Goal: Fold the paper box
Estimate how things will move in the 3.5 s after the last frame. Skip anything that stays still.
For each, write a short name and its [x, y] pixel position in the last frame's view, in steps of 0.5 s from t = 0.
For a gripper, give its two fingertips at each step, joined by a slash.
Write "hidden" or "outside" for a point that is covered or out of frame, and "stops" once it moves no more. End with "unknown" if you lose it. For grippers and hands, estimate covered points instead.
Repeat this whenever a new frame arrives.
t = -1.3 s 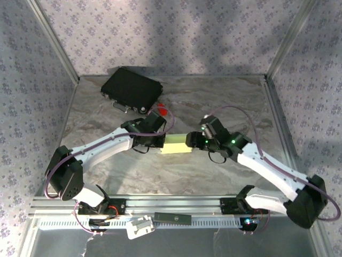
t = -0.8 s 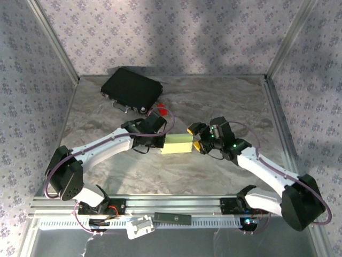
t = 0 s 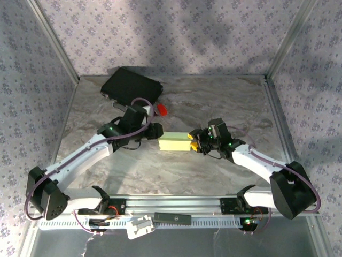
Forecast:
green paper box: [175, 141] [175, 140] [175, 140] [172, 151] [169, 158] stops
robot's left gripper: [154, 132]/[162, 131] [156, 136]/[161, 135] [158, 137]/[160, 136] [148, 132]/[154, 131] [147, 135]/[152, 133] [110, 134]/[126, 126] [91, 132]/[110, 128] [95, 124]/[114, 122]
robot's right gripper: [189, 136]/[191, 144] [189, 137]/[191, 143] [189, 138]/[191, 143] [186, 149]/[189, 153] [189, 151]/[200, 157] [238, 137]/[256, 148] [245, 134]/[264, 143] [238, 129]/[256, 134]

